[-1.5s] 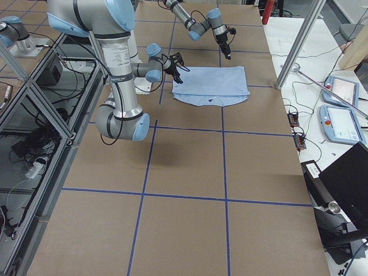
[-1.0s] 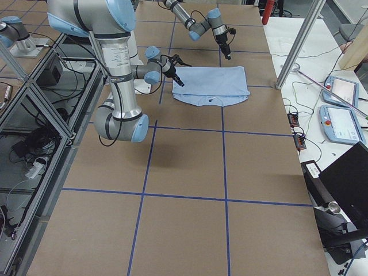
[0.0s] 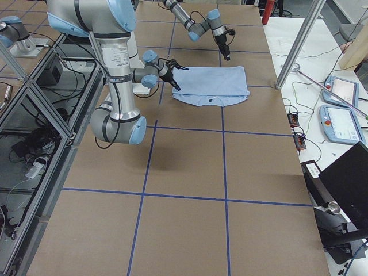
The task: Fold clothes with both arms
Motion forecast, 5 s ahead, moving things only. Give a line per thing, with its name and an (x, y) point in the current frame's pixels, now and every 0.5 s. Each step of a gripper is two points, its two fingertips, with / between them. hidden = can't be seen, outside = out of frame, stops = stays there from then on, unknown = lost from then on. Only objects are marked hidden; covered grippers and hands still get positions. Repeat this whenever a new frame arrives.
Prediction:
robot's right gripper: (177, 87)/(180, 90) (176, 88)/(178, 91) (177, 89)/(177, 90) (176, 91)/(176, 91) (175, 95)/(175, 96) (173, 96)/(176, 99) (179, 92)/(183, 96) (183, 91)/(186, 94) (184, 93)/(184, 94) (185, 94)/(185, 94) (184, 98)/(184, 98)

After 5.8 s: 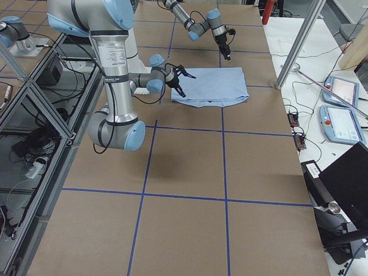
robot's left gripper: (227, 60)/(229, 61) (227, 60)/(229, 61) (227, 60)/(229, 61) (227, 60)/(229, 61) (227, 60)/(229, 61) (227, 60)/(229, 61) (227, 60)/(229, 60) (226, 60)/(229, 60) (226, 60)/(229, 60) (224, 59)/(227, 59) (205, 60)/(208, 60)
robot's right gripper: (183, 94)/(184, 97) (181, 89)/(183, 98) (180, 88)/(178, 99) (178, 89)/(175, 99) (177, 91)/(174, 100) (177, 93)/(174, 102) (177, 94)/(174, 101) (176, 94)/(175, 99) (176, 96)/(176, 96) (176, 93)/(176, 94) (176, 92)/(176, 93)

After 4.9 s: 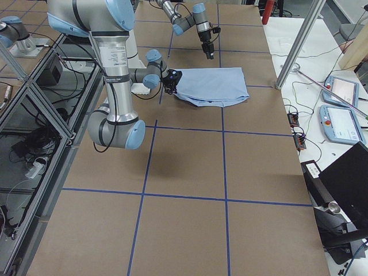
light blue shirt: (209, 86) (208, 86) (207, 87) (207, 87) (207, 87) (206, 87) (206, 87) (206, 87) (203, 86) (200, 86) (198, 86)
robot's left gripper: (208, 60)/(212, 60) (186, 63)/(190, 64) (179, 66)/(182, 68) (177, 66)/(180, 68) (171, 68)/(175, 70) (169, 69)/(172, 71) (168, 70)/(170, 72) (169, 69)/(169, 69) (168, 64)/(168, 64) (166, 58)/(166, 58) (181, 48)/(181, 48)
robot's right gripper: (176, 92)/(176, 93) (176, 93)/(175, 93) (174, 93)/(174, 93) (172, 92)/(172, 93) (172, 91)/(172, 91) (172, 91)/(172, 91) (173, 91)/(172, 91) (173, 91)/(172, 91) (170, 89)/(169, 89) (161, 83)/(161, 84) (173, 75)/(173, 75)

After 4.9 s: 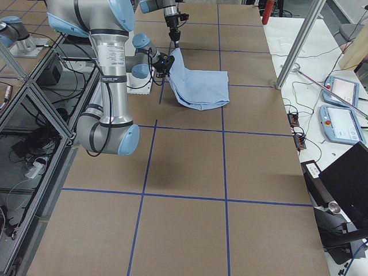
light blue shirt: (197, 86) (203, 87) (207, 88) (210, 89) (213, 89) stops
robot's left gripper: (178, 49)/(178, 49) (196, 48)/(196, 48) (206, 55)/(206, 55) (218, 59)/(218, 59) (234, 64)/(237, 65) (234, 57)/(238, 59) (233, 39)/(232, 43) (233, 14)/(229, 19) outside outside outside
robot's right gripper: (170, 76)/(170, 76) (194, 75)/(193, 76) (211, 82)/(211, 83) (221, 84)/(220, 85) (232, 89)/(230, 95) (241, 91)/(239, 103) (243, 118)/(245, 132) (226, 159)/(230, 177) (214, 174)/(216, 194) (211, 172)/(214, 191) (210, 169)/(214, 189)

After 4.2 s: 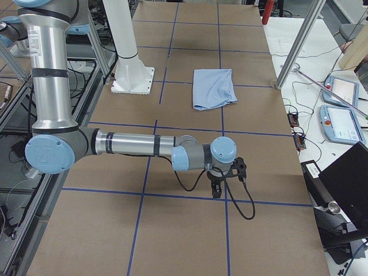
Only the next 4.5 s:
robot's right gripper: (212, 174)/(215, 193) (209, 170)/(214, 189) (210, 170)/(214, 189) (209, 170)/(213, 190) (211, 168)/(214, 187) (211, 168)/(214, 187) (210, 165)/(213, 184) stops

